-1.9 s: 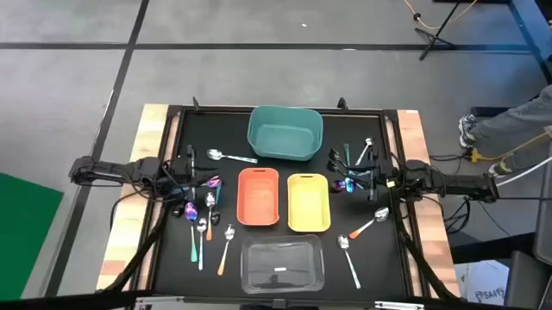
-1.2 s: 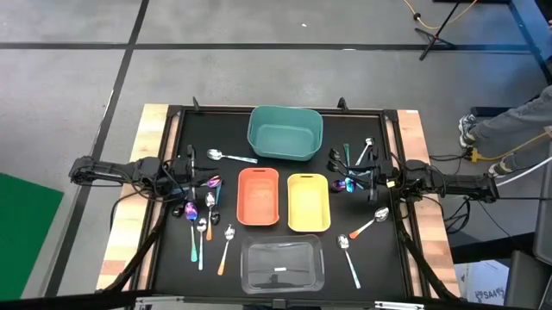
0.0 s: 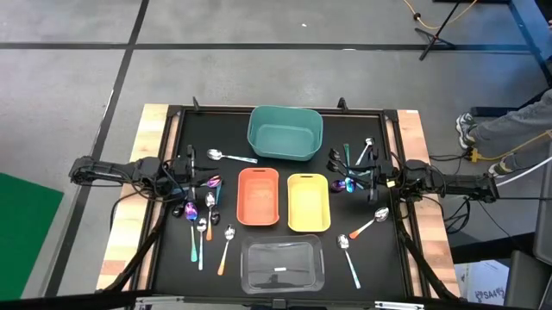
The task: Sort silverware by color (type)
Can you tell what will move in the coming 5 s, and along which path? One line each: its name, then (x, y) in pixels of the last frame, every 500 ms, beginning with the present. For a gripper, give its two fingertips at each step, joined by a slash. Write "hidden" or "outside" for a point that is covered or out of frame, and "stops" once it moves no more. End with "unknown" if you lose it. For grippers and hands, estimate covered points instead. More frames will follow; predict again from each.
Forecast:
robot's left gripper: (219, 170)/(219, 175) (219, 165)/(219, 170) (217, 159)/(219, 168) (211, 145)/(215, 155) (204, 135)/(209, 143) (213, 126)/(219, 136) (223, 129)/(228, 140) (228, 139)/(232, 149) (227, 142)/(231, 152) (229, 152)/(230, 162) (231, 156)/(233, 165)

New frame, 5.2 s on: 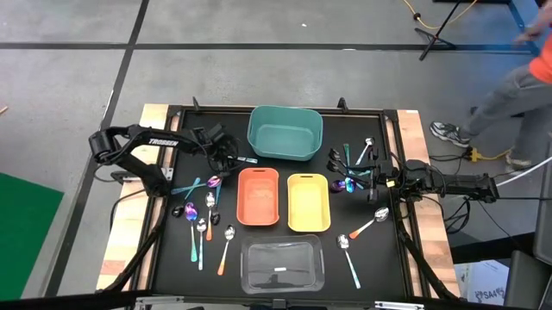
silver spoon with pale blue handle: (231, 157) (231, 157) (232, 157) (232, 157) (232, 158) (237, 159) (241, 161) (267, 144) (283, 134) (284, 132) (285, 130)
robot's left gripper: (231, 157)/(233, 164) (232, 158)/(233, 161) (232, 159)/(232, 160) (232, 159)/(232, 160) (232, 161)/(233, 163) (233, 161)/(233, 162) (245, 162)/(245, 163) (268, 143)/(269, 144) (291, 131)/(291, 133) (286, 132)/(286, 133) (286, 132)/(286, 133)

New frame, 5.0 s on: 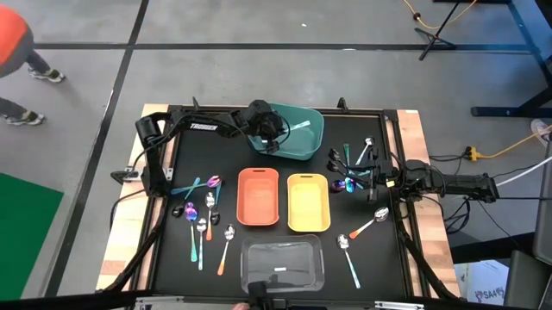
robot's left gripper: (286, 132)/(286, 133) (286, 131)/(286, 134) (286, 131)/(286, 134) (286, 131)/(286, 134) (289, 127)/(290, 131) (274, 121)/(274, 125) (263, 132)/(263, 136) (264, 138)/(265, 142) stops
robot's right gripper: (346, 175)/(346, 169) (346, 175)/(346, 169) (346, 175)/(346, 169) (348, 166)/(350, 159) (361, 147)/(364, 138) (358, 130)/(367, 126) (358, 138)/(369, 136) (363, 141)/(375, 141) (361, 148)/(373, 147) (360, 151)/(372, 152) (359, 156)/(370, 157)

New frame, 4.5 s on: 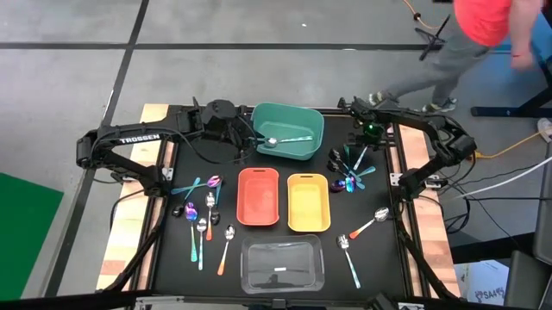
silver spoon: (364, 152) (364, 152) (364, 152) (363, 152) (364, 149) (361, 140) (356, 129) (342, 123) (322, 121) (302, 118) (294, 128)
robot's left gripper: (264, 138)/(265, 143) (264, 139)/(265, 143) (264, 139)/(265, 143) (264, 139)/(265, 143) (262, 139)/(262, 143) (244, 136)/(245, 140) (230, 139)/(230, 143) (230, 143)/(230, 147) (230, 147)/(231, 151) stops
robot's right gripper: (360, 151)/(372, 152) (359, 156)/(370, 157) (361, 156)/(366, 156) (363, 155)/(364, 155) (363, 155)/(363, 155) (364, 147)/(364, 147) (360, 137)/(360, 137) (344, 117)/(344, 117) (321, 106)/(321, 106) (299, 118)/(299, 118) (291, 129)/(291, 129)

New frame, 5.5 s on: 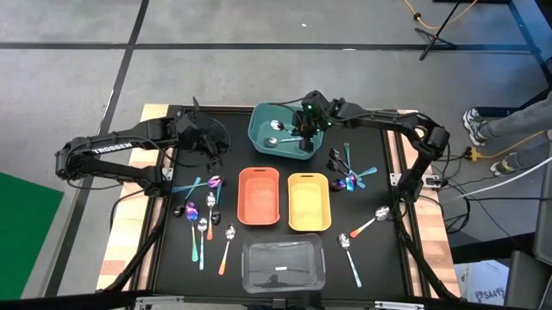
silver spoon: (295, 133) (297, 136) (299, 138) (299, 142) (297, 144) stops
robot's left gripper: (230, 147)/(231, 151) (230, 147)/(231, 151) (230, 147)/(231, 151) (224, 155)/(226, 158) (225, 164)/(227, 167) (221, 177)/(223, 179) (209, 201)/(212, 203) (202, 225)/(205, 227) (195, 233)/(199, 235) (190, 227)/(193, 228) (191, 227)/(194, 228)
robot's right gripper: (292, 134)/(292, 134) (298, 139)/(298, 139) (297, 138)/(297, 138) (297, 142)/(297, 142) (298, 146)/(298, 146) stops

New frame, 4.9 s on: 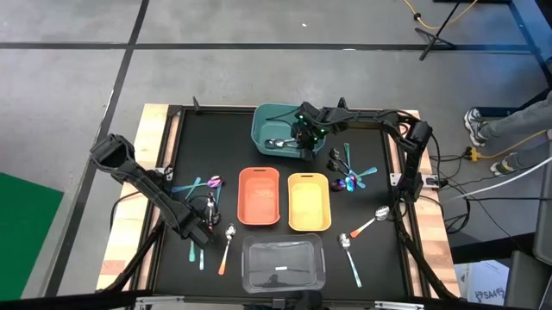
iridescent spoon with green handle: (193, 230) (192, 231) (194, 229) (197, 227) (205, 224) (220, 212) (255, 224) (272, 246) (267, 253) (266, 254) (282, 260)
robot's left gripper: (191, 227)/(195, 229) (193, 228)/(193, 229) (193, 228)/(193, 228) (197, 226)/(197, 227) (213, 221)/(214, 221) (253, 212)/(253, 212) (275, 231)/(275, 232) (279, 257)/(279, 257) (276, 258)/(276, 258) (277, 255)/(277, 256) (285, 254)/(285, 254)
robot's right gripper: (297, 148)/(298, 144) (298, 148)/(298, 144) (297, 142)/(297, 138) (298, 138)/(298, 133) (305, 131)/(306, 127) (324, 126)/(325, 121) (329, 126)/(330, 121) stops

